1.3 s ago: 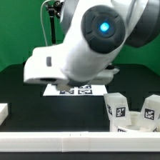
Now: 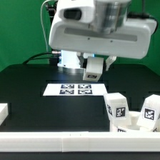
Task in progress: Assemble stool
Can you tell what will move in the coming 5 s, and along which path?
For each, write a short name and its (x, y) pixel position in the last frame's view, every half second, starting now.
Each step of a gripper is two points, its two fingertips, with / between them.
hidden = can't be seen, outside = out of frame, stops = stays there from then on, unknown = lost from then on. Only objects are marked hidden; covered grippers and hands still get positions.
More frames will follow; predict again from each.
white stool leg: (94, 69) (103, 73) (113, 76) (123, 80) (133, 84) (137, 88) (136, 90) (133, 93) (135, 95) (135, 97) (134, 98)
gripper: (88, 67)/(103, 68) (90, 72)/(106, 73) (107, 72)/(123, 72) (119, 72)/(135, 72) (129, 75)/(145, 75) (130, 80)/(146, 80) (129, 81)/(145, 81) (127, 85)/(142, 85) (128, 86)/(144, 86) (130, 89)/(145, 90) (129, 90)/(144, 90)

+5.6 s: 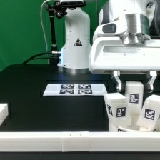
white stool leg: (134, 100) (132, 100) (132, 100) (132, 100) (132, 100) (132, 100) (132, 101) (131, 101) (131, 101) (130, 101) (132, 101)
gripper: (128, 91)/(143, 92) (116, 81)/(145, 81) (111, 75)/(141, 74) (110, 77)/(140, 76) (109, 78)/(139, 77) (111, 80)/(142, 80) (111, 81)/(142, 81) (119, 91)/(149, 92) (121, 91)/(146, 92) (123, 92)/(138, 92) (124, 91)/(139, 93)

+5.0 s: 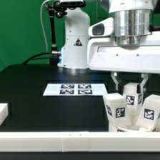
white stool leg: (132, 101) (134, 102) (140, 101) (146, 102) (147, 102) (148, 102) stops
white round stool seat with two legs: (134, 118) (131, 118) (131, 117) (132, 116) (132, 116) (131, 116) stops
gripper: (124, 91)/(139, 93) (125, 91)/(136, 93) (133, 90)/(137, 94) (141, 91)/(139, 94) (145, 90)/(140, 94) (148, 85)/(146, 92) (145, 84)/(156, 89) (147, 84)/outside (142, 86)/outside (142, 88)/outside (143, 90)/outside

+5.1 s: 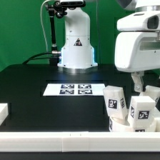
white stool leg: (148, 102) (148, 102) (148, 103) (147, 103) (146, 104) (145, 104) (144, 104) (143, 103) (142, 103) stops
white round stool seat with two legs: (131, 115) (131, 115) (130, 115) (130, 116) (130, 115) (130, 114) (130, 113) (130, 113) (129, 112) (129, 111) (128, 110)
gripper: (143, 91)/(159, 87) (138, 94)/(152, 90) (140, 93)/(148, 91) (138, 93)/(149, 92) (138, 92)/(154, 93) (140, 92)/(156, 93) (142, 91)/(155, 93) (146, 91)/(152, 94) (150, 91)/(149, 94) (152, 87)/(151, 92) (149, 84)/(157, 89)

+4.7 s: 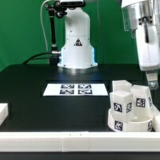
gripper: (153, 82)/(154, 88) (146, 85)/(159, 90) (142, 83)/outside (137, 84)/outside (138, 84)/outside (138, 88)/(159, 84) (142, 90)/(154, 85) (141, 96)/(150, 90) (143, 95)/(149, 92) (141, 94)/(151, 93) (138, 94)/(153, 94)

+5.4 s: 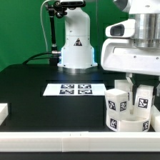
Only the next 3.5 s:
white stool leg: (144, 102) (144, 103) (145, 103) stops
gripper: (138, 92)/(154, 94) (139, 92)/(153, 95) (141, 92)/(152, 95) (145, 92)/(149, 95) (149, 92)/(147, 96) (149, 92)/(144, 96) (149, 92)/(142, 95) (155, 82)/(143, 87)

